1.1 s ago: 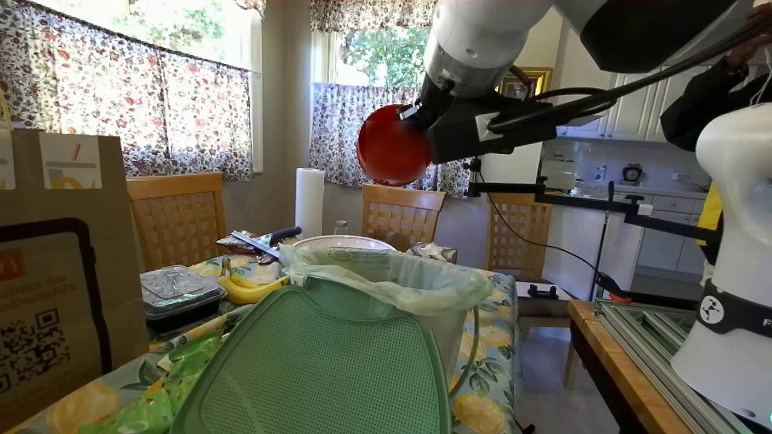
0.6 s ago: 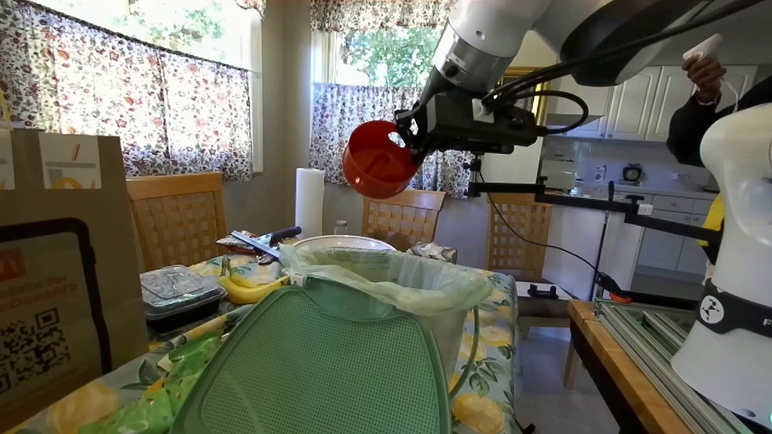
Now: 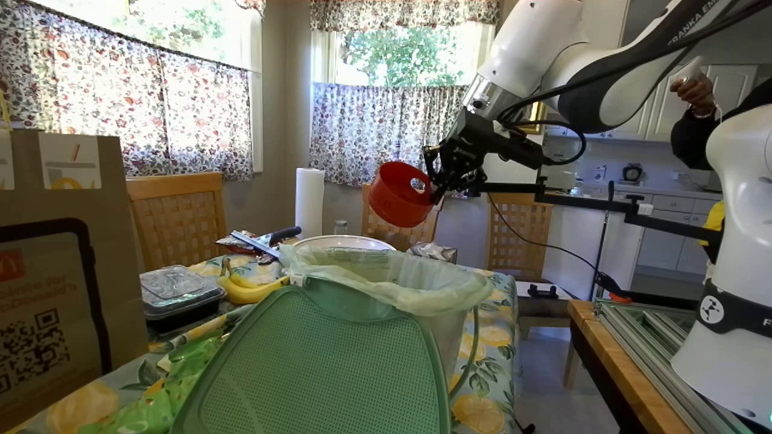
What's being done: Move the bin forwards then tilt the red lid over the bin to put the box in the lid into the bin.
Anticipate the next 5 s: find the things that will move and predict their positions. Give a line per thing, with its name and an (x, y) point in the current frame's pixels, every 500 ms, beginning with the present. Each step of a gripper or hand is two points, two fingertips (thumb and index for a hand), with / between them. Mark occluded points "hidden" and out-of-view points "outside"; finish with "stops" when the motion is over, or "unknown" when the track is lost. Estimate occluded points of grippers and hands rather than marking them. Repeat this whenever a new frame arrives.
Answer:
red lid: (402, 194) (413, 228) (423, 250) (416, 268) (417, 274) hidden hidden hidden hidden hidden hidden
human hand: (677, 83)/(696, 78) (673, 113)/(692, 108) (668, 141)/(688, 139) (671, 152)/(690, 152) outside outside outside outside outside outside outside
gripper: (432, 201)/(431, 201) (443, 232)/(442, 232) (453, 253)/(452, 253) (443, 274)/(442, 273) (442, 282)/(441, 282) (437, 282)/(435, 282) (436, 294)/(435, 294) (430, 302)/(429, 302) (425, 302)/(424, 302) (434, 302)/(418, 302) (453, 274)/(417, 270)

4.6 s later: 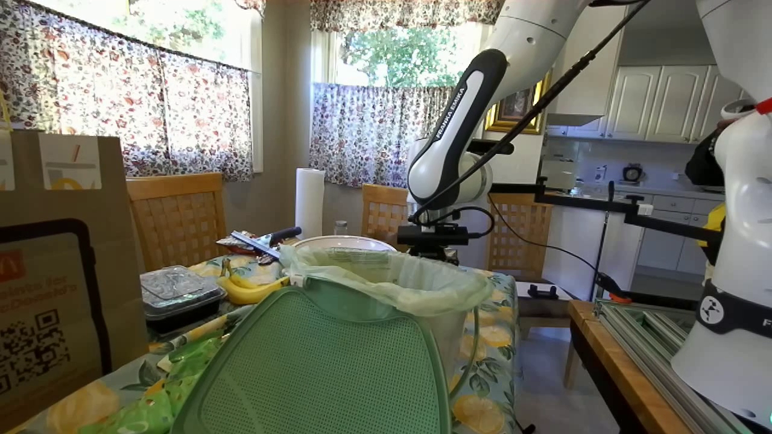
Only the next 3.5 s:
human hand: outside outside (710, 55)/(733, 57) (707, 54)/(733, 54) (713, 49)/(749, 40) (698, 58)/(730, 39) (688, 77)/(719, 51) (718, 92)/(750, 74)
gripper: (437, 300)/(416, 300) (456, 266)/(419, 261) (459, 233)/(421, 222) (471, 205)/(429, 195) (495, 193)/(450, 189) (496, 184)/(454, 185) (478, 175)/(444, 176) (466, 170)/(439, 171)

